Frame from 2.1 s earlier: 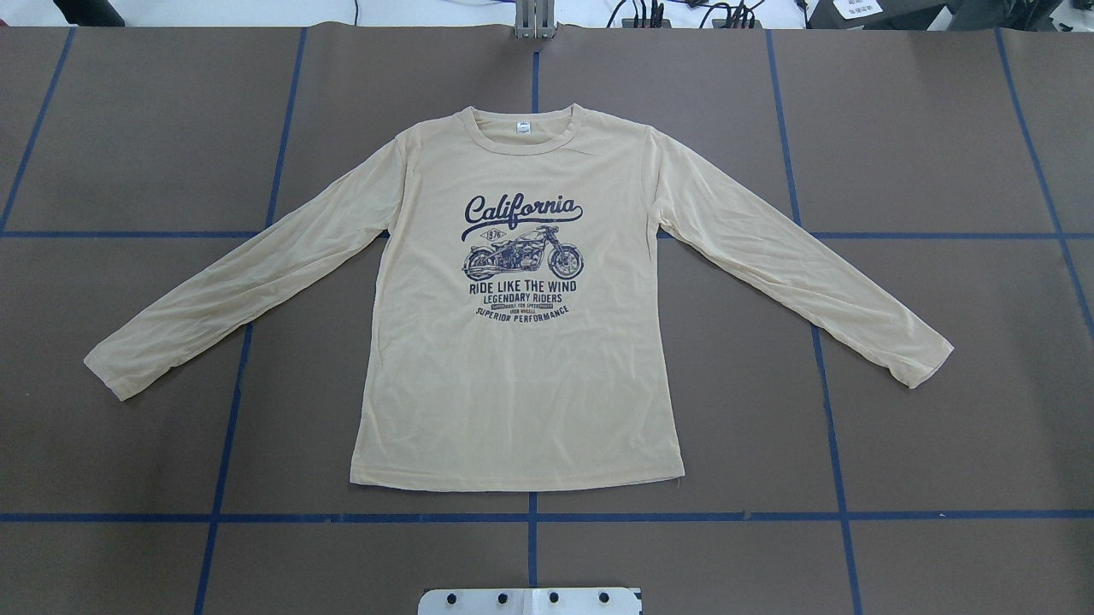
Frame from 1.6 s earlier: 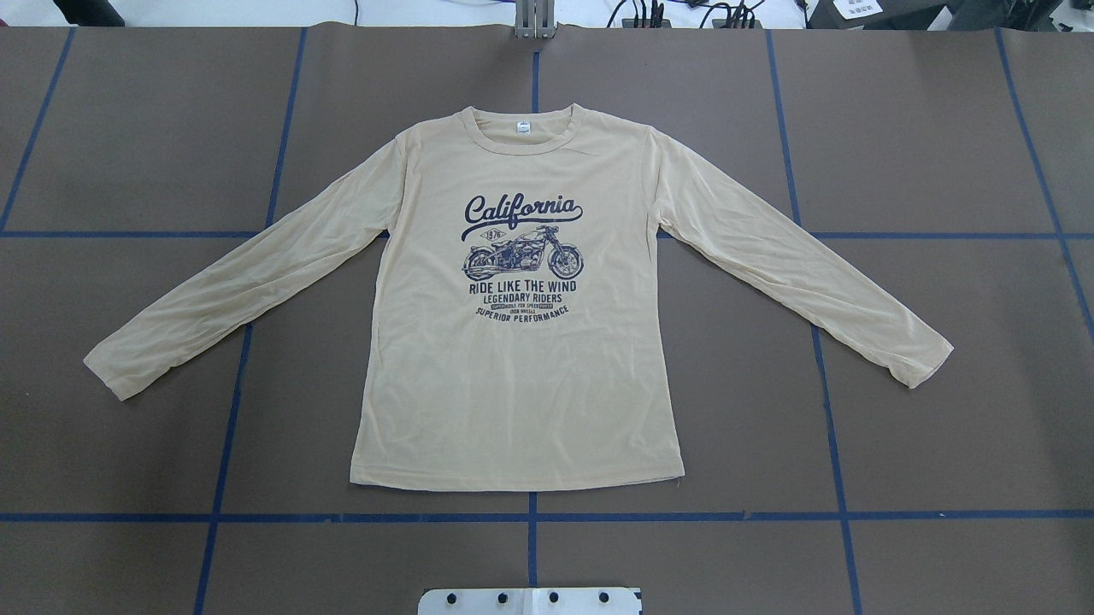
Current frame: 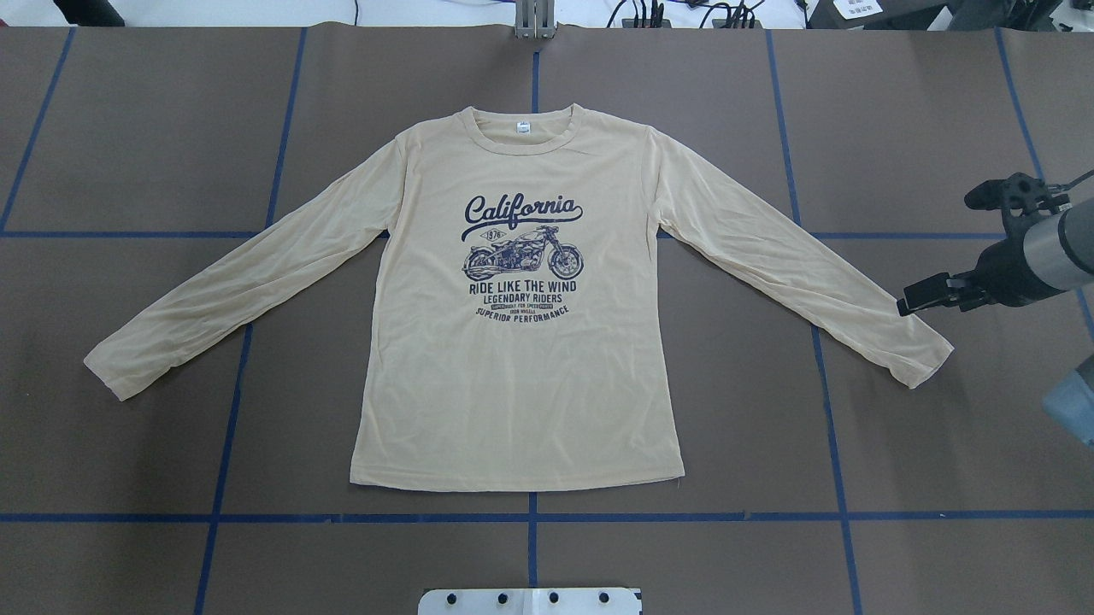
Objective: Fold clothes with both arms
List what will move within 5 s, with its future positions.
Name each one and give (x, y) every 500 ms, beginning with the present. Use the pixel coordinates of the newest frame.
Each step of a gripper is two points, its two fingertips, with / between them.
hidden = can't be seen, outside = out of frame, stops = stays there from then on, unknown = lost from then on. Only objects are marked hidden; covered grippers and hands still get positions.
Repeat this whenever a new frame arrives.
cream long-sleeve printed shirt: (520, 296) (520, 296) (520, 296) (520, 296) (520, 296) (514, 295) (509, 294) (500, 294) (490, 294) stops
robot's right gripper: (903, 308)/(959, 304) (909, 339)/(967, 336) (913, 350)/(972, 348) (910, 358)/(965, 355) (909, 358)/(938, 357) (900, 338)/(902, 338) (850, 287)/(851, 287) (751, 213)/(752, 213) (643, 136)/(644, 137) (482, 129)/(484, 129) (456, 181)/(457, 181)

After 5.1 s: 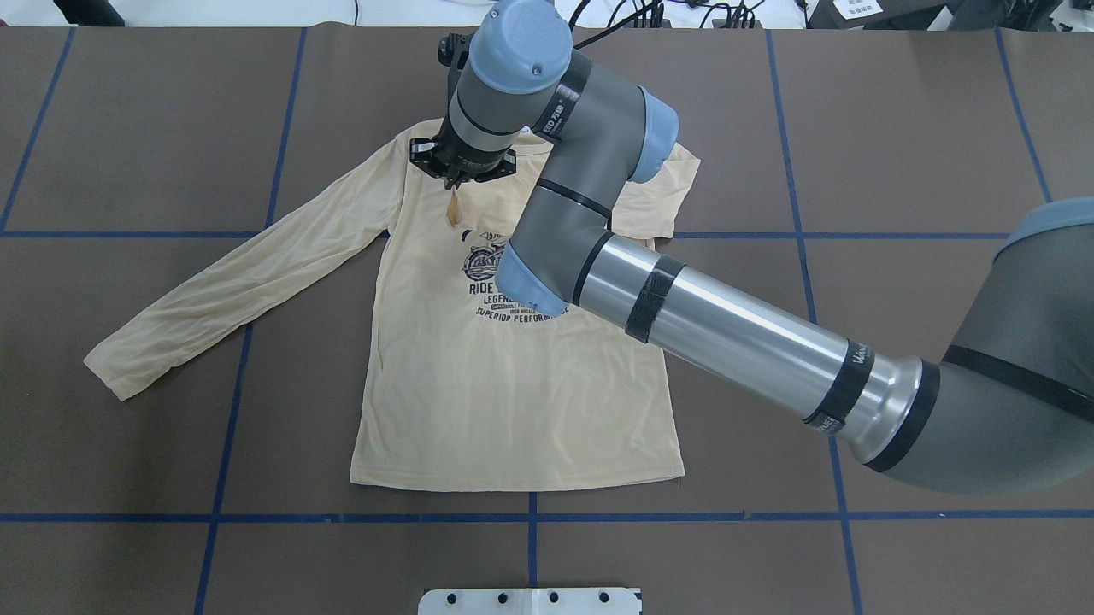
robot's left gripper: outside outside outside outside outside/(0, 195) (43, 293)/(105, 273) (72, 348)/(136, 331) (67, 365)/(132, 348) (75, 366)/(126, 354) (80, 369)/(126, 357) (92, 368)/(121, 361)
robot's right gripper: (450, 183)/(451, 183) (424, 175)/(435, 176) (395, 164)/(449, 172) (434, 176)/(499, 187) (551, 207)/(617, 206) (693, 228)/(760, 221) (718, 240)/(785, 232) (716, 245)/(782, 236) stops

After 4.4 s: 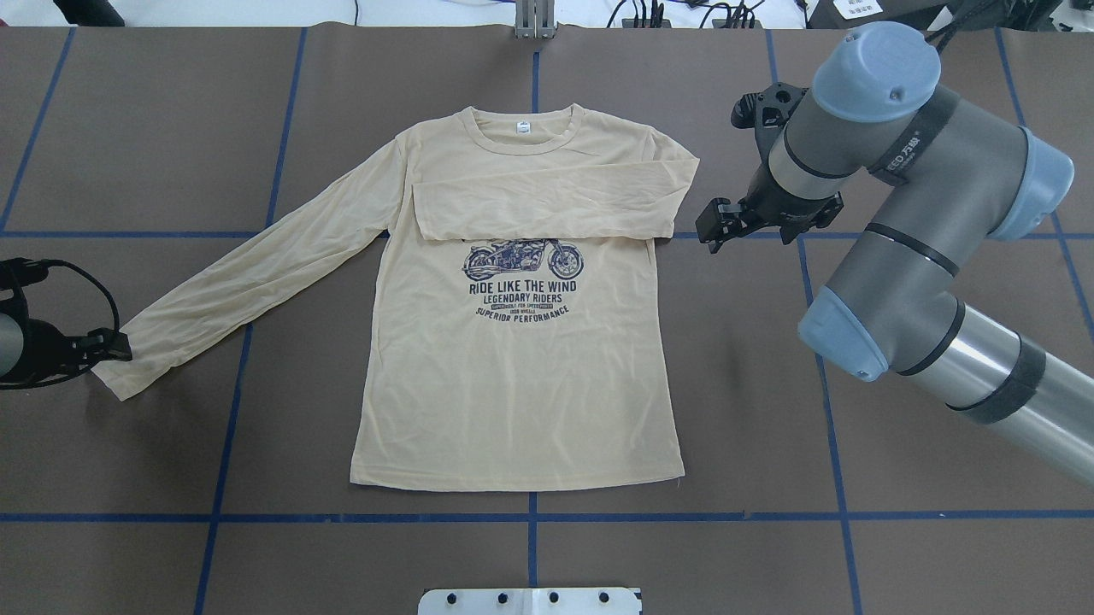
cream long-sleeve printed shirt: (482, 299) (482, 299) (483, 299) (486, 299) (496, 297) (509, 296) (519, 298) stops
robot's left gripper: (78, 368)/(127, 356) (87, 369)/(124, 360) (111, 363)/(112, 362) (136, 356)/(137, 356) (173, 288)/(174, 287) (269, 162)/(270, 161) (410, 104)/(411, 103) (545, 171)/(546, 170) (582, 178)/(583, 177) (614, 211)/(615, 210) (629, 262)/(630, 262)
robot's right gripper: (713, 247)/(779, 239) (712, 247)/(778, 239) (712, 247)/(779, 239) (724, 249)/(790, 241) (767, 272)/(834, 264) (782, 281)/(850, 273) stops

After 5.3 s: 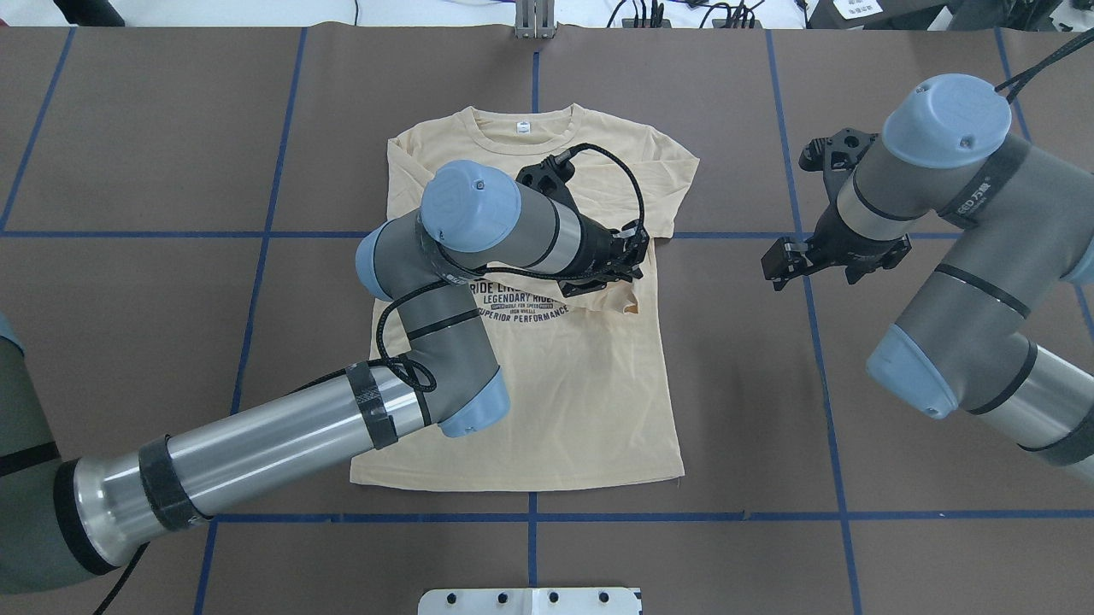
robot's left gripper: (636, 274)/(638, 273) (622, 287)/(667, 257) (559, 303)/(611, 269) (474, 320)/(534, 292) (391, 333)/(456, 313) (378, 337)/(442, 318) (377, 337)/(441, 318) (377, 337)/(441, 318) (373, 339)/(437, 319) (331, 371)/(395, 350) (330, 455)/(396, 433)
robot's right gripper: (777, 285)/(844, 278) (776, 287)/(842, 281) (749, 293)/(815, 291) (687, 344)/(752, 349) (642, 416)/(707, 421) (636, 447)/(701, 450) (643, 458)/(701, 460) (651, 464)/(686, 465) (667, 468)/(668, 468) (662, 463)/(663, 463) (658, 461)/(659, 461)

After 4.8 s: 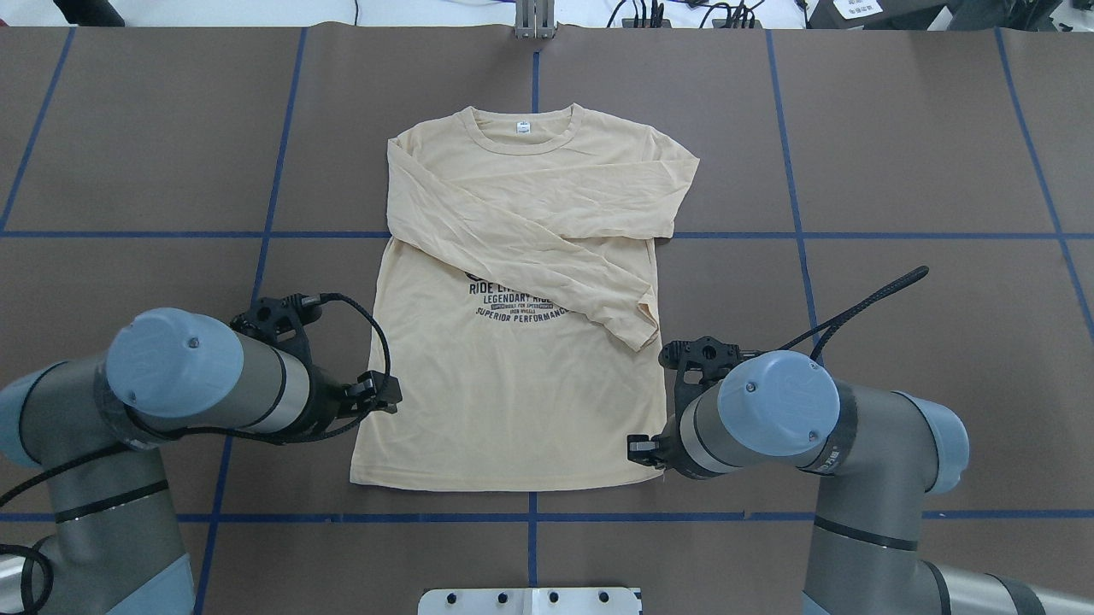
cream long-sleeve printed shirt: (523, 302) (523, 302) (523, 302) (523, 302) (523, 302) (523, 302) (524, 302) (526, 306) (533, 329) (541, 352) (542, 334)
robot's left gripper: (327, 428)/(392, 406) (336, 491)/(397, 471) (338, 492)/(388, 476) (332, 480)/(378, 464) (334, 480)/(375, 466) (340, 481)/(372, 471) (361, 479)/(363, 479) (360, 476)/(361, 475) (358, 499)/(360, 499) (368, 554)/(369, 553) (368, 493)/(369, 492)
robot's right gripper: (659, 461)/(660, 461) (656, 461)/(658, 461) (658, 459)/(659, 459) (658, 458)/(659, 458) (658, 458)/(660, 458) (659, 457)/(661, 457) (663, 451)/(664, 451) (674, 450)/(675, 450) (702, 483)/(704, 483) (719, 524)/(721, 524) (731, 442)/(732, 442)

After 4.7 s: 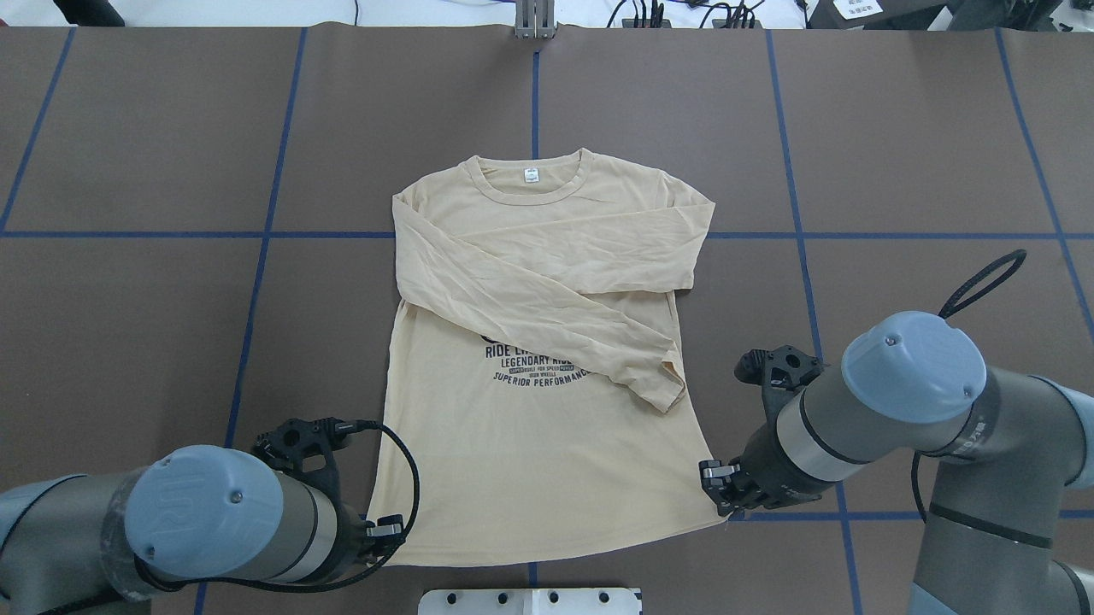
cream long-sleeve printed shirt: (544, 360) (541, 317) (539, 273) (536, 254) (538, 249) stops
robot's left gripper: (370, 550)/(371, 549) (361, 446)/(362, 446) (346, 322)/(348, 322) (351, 218)/(352, 217) (364, 177)/(365, 176) (370, 180)/(371, 179) (398, 192)/(399, 191) (398, 199)/(399, 198) (390, 192)/(392, 191) stops
robot's right gripper: (721, 507)/(723, 507) (732, 394)/(733, 394) (709, 251)/(710, 252) (695, 186)/(697, 186) (689, 183)/(690, 183) (686, 184)/(687, 185) (679, 189)/(680, 189) (677, 193)/(678, 193) (680, 187)/(681, 187) stops

